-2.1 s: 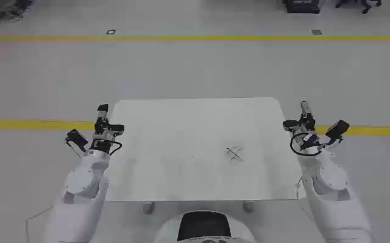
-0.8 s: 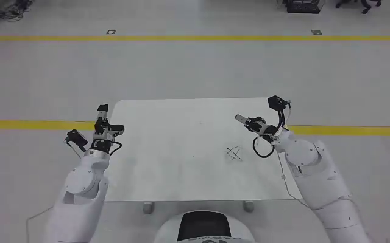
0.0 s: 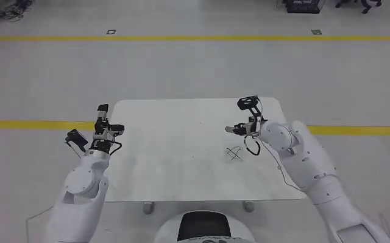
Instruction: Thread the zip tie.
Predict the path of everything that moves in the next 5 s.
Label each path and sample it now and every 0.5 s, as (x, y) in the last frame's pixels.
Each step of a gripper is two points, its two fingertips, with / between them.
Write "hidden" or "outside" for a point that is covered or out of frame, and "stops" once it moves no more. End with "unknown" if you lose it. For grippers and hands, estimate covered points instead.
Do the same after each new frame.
robot's right gripper: (224, 129)/(251, 122) (222, 135)/(248, 127) (222, 139)/(246, 124) (220, 151)/(242, 135) (221, 152)/(244, 136) (221, 156)/(243, 139) (225, 154)/(244, 135) (224, 156)/(243, 137) (224, 157)/(242, 139) (224, 157)/(242, 139) (228, 157)/(237, 147)

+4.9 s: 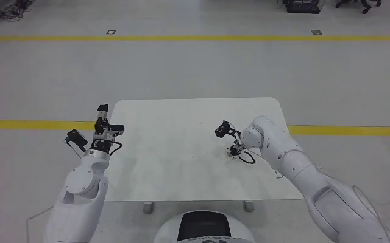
black zip tie: (234, 154) (234, 154) (234, 154) (234, 154) (234, 154) (234, 153) (233, 151) (232, 149) (231, 146) (228, 143) (225, 141)
robot's right gripper: (227, 157)/(239, 145) (229, 157)/(236, 150) (229, 155)/(234, 151) (230, 154)/(233, 152) (231, 154)/(233, 151) (232, 152)/(232, 152) (231, 149)/(231, 149) (230, 147)/(230, 147) (231, 143)/(231, 143) (229, 143)/(230, 142) (225, 138)/(225, 138)

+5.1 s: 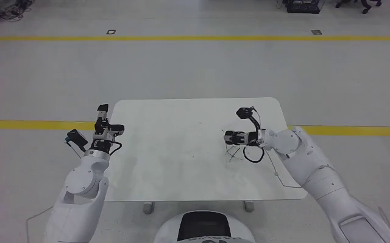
black zip tie: (225, 140) (224, 140) (226, 139) (230, 136) (229, 135) (226, 133) (224, 131) stops
robot's left gripper: (119, 126)/(104, 106) (119, 126)/(104, 106) (119, 126)/(104, 106) (136, 134)/(128, 115) (154, 136)/(159, 122) (160, 137)/(168, 124) (182, 134)/(202, 131) (183, 134)/(204, 131) (194, 135)/(221, 141) (200, 137)/(229, 149) (199, 136)/(230, 150)
robot's right gripper: (223, 137)/(224, 137) (223, 137)/(223, 137) (223, 137)/(223, 137) (229, 133)/(229, 133) (226, 131)/(226, 131) (226, 130)/(226, 130) (222, 126)/(222, 126) (222, 126)/(222, 126) (225, 124)/(225, 124) (223, 125)/(223, 125) (221, 124)/(221, 124)

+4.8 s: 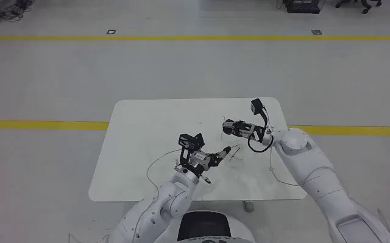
black zip tie: (222, 128) (220, 129) (219, 128) (219, 128) (218, 129) (217, 130) (217, 131) (216, 132) (216, 133) (215, 133) (211, 134)
robot's left gripper: (199, 136)/(230, 149) (198, 133)/(230, 149) (198, 135)/(230, 151) (196, 131)/(229, 147) (196, 131)/(228, 148) (206, 133)/(221, 141) (211, 135)/(217, 138) (212, 135)/(215, 137) (211, 135)/(216, 138) (214, 136)/(214, 137) (209, 135)/(210, 136)
robot's right gripper: (222, 124)/(222, 124) (220, 124)/(220, 125) (219, 124)/(219, 124) (218, 124)/(218, 124) (218, 124)/(218, 125) (218, 126)/(218, 126) (217, 128)/(217, 128) (216, 129)/(216, 129) (216, 129)/(216, 129) (215, 130)/(215, 130) (216, 127)/(219, 133)

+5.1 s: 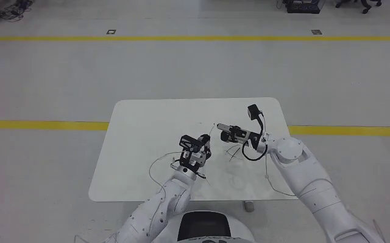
black zip tie: (210, 134) (205, 132) (199, 139) (197, 139) (197, 139) (198, 141) (201, 146) (204, 147) (207, 150) (208, 154) (209, 156)
robot's left gripper: (208, 136)/(208, 136) (203, 134)/(204, 134) (198, 140)/(198, 140) (196, 139)/(196, 139) (196, 139)/(196, 139) (198, 141)/(198, 141) (200, 145)/(200, 145) (202, 147)/(202, 146) (204, 149)/(204, 149) (205, 154)/(205, 153) (205, 157)/(205, 157)
robot's right gripper: (218, 125)/(222, 133) (222, 124)/(227, 135) (230, 131)/(233, 139) (228, 137)/(231, 145) (228, 137)/(231, 145) (229, 139)/(232, 147) (226, 140)/(229, 151) (226, 143)/(227, 155) (226, 144)/(226, 159) (226, 144)/(224, 159) (226, 145)/(222, 159)

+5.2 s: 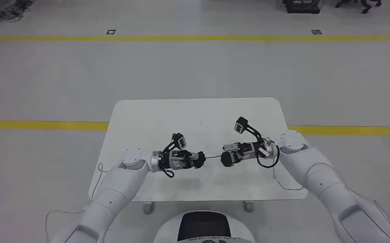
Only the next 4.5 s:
robot's left gripper: (205, 158)/(205, 158) (205, 158)/(205, 158) (205, 158)/(205, 158) (205, 159)/(205, 159) (205, 160)/(205, 159) (205, 159)/(205, 159) (207, 162)/(205, 153) (203, 167)/(199, 146) (204, 161)/(202, 144) (206, 160)/(203, 143)
robot's right gripper: (225, 147)/(222, 161) (225, 148)/(222, 161) (222, 153)/(220, 159) (221, 155)/(220, 158) (220, 156)/(220, 157) (220, 156)/(220, 156) (220, 156)/(220, 156) (219, 155)/(219, 155) (217, 154)/(217, 154) (215, 153)/(215, 153)

